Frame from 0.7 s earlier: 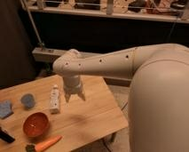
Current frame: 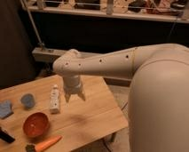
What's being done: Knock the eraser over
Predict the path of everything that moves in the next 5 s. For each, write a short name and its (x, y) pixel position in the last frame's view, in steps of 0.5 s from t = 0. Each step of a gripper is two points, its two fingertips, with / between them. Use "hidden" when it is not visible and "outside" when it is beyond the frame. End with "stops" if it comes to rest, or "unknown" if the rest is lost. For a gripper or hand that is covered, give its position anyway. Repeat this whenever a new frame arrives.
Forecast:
robot's right gripper: (68, 100)/(86, 98) (68, 100)/(86, 98) (68, 100)/(86, 98) (68, 100)/(86, 98) (68, 100)/(86, 98) (67, 100)/(86, 98) (56, 99)/(75, 94) (44, 103)/(63, 96) (35, 111)/(53, 102) (24, 119)/(43, 108) (17, 125)/(31, 114)

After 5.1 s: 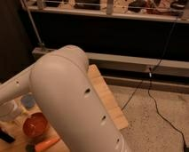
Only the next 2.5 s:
robot's right gripper: (16, 126)/(28, 117) outside outside outside/(5, 115) (3, 118)/(19, 107) (3, 118)/(19, 107)

